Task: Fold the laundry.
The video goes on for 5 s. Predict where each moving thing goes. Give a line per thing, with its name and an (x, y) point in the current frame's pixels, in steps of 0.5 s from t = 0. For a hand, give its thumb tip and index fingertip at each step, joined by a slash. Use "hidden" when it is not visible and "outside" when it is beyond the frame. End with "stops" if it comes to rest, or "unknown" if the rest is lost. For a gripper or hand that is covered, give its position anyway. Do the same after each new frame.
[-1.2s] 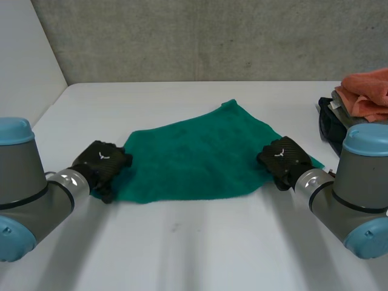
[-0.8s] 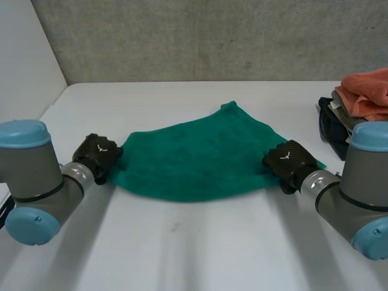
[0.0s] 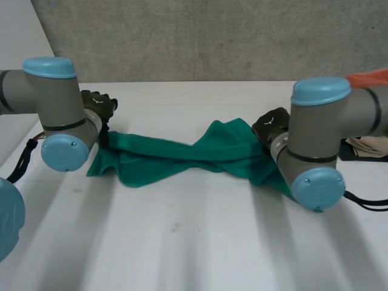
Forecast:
green towel: (200, 156) (200, 156) (200, 156) (200, 156) (204, 152) (208, 147) (208, 153) (205, 167) (205, 177) stops
left gloved robot hand: (105, 142)/(112, 123) (124, 160)/(135, 137) (123, 162)/(133, 146) (125, 155)/(137, 135) (132, 154)/(146, 125) (138, 153)/(155, 115) (144, 148)/(159, 114) (151, 142)/(161, 120) (156, 159)/(170, 122) (150, 172)/(164, 141) (142, 182)/(156, 157)
right gloved robot hand: (270, 153)/(258, 141) (266, 161)/(253, 147) (267, 170)/(253, 155) (268, 172)/(255, 157) (271, 149)/(256, 133) (275, 127)/(257, 109) (276, 128)/(259, 111) (276, 145)/(261, 130) (261, 173)/(249, 160) (265, 175)/(252, 161) (266, 177)/(253, 163)

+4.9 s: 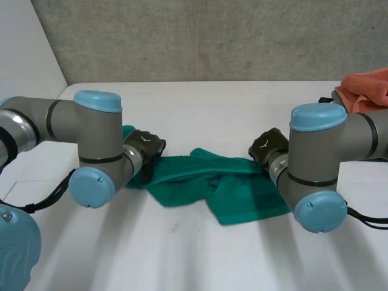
green towel: (205, 177) (196, 172) (187, 167) (178, 162) (179, 162) (181, 159) (179, 157) (189, 167) (200, 177) (194, 12) (190, 132)
left gloved robot hand: (145, 181)/(159, 156) (130, 187)/(143, 158) (115, 192)/(128, 159) (100, 198)/(113, 161) (102, 209)/(113, 181) (91, 170)/(94, 152) (82, 145)/(79, 131) (73, 159)/(76, 148) (64, 174)/(73, 165) outside (74, 162)/(81, 149)
right gloved robot hand: (267, 176)/(254, 162) (263, 180)/(251, 165) (258, 184)/(247, 168) (254, 187)/(244, 172) (253, 194)/(242, 176) (269, 203)/(251, 165) (274, 172)/(252, 148) (303, 177)/(276, 159) (332, 182)/(300, 169) outside (298, 163)/(279, 148)

